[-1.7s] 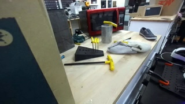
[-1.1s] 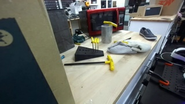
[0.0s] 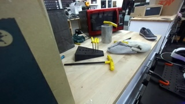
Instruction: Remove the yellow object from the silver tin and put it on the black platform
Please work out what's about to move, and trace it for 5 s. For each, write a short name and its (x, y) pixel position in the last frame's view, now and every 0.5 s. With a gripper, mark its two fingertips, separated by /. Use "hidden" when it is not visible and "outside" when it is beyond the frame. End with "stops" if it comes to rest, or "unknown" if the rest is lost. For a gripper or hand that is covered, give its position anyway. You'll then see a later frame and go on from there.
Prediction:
yellow T-handle hex key: (109, 29) (109, 29) (109, 29) (109, 29) (109, 28) (109, 27) (110, 18) (111, 10) (107, 5) (99, 8) (90, 10)
gripper: (128, 15)/(124, 16) (121, 16)/(117, 18) (114, 19)/(110, 20) (112, 23)/(108, 24) (111, 25)/(110, 25) (111, 24)/(110, 24) (112, 13)/(111, 13) (114, 3)/(112, 3) outside (103, 6)/(100, 5) (92, 4)/(89, 4)

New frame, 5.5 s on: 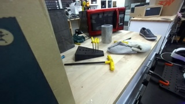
yellow T-handle hex key: (83, 12) (80, 14) (82, 19) (82, 26) (83, 29) (85, 30) (85, 32) (83, 33) (81, 33) (81, 34) (82, 34)
gripper: (85, 6)/(82, 6) (82, 8)/(79, 7) (84, 12)/(81, 12) (83, 20)/(80, 20) (83, 22)/(79, 22) (86, 23)/(82, 23) (87, 26)/(83, 26) (83, 25)/(80, 25) (81, 25)/(78, 26) (82, 26)/(78, 27) (83, 26)/(80, 27)

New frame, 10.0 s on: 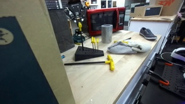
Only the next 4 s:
yellow T-handle hex key: (81, 34) (81, 37) (82, 40) stops
gripper: (82, 26)/(78, 27) (82, 29)/(78, 30) (83, 29)/(77, 31) (86, 25)/(73, 29) (88, 19)/(75, 22) (92, 12)/(82, 16) (98, 14)/(90, 18) (110, 16)/(103, 17) (120, 13)/(112, 14)

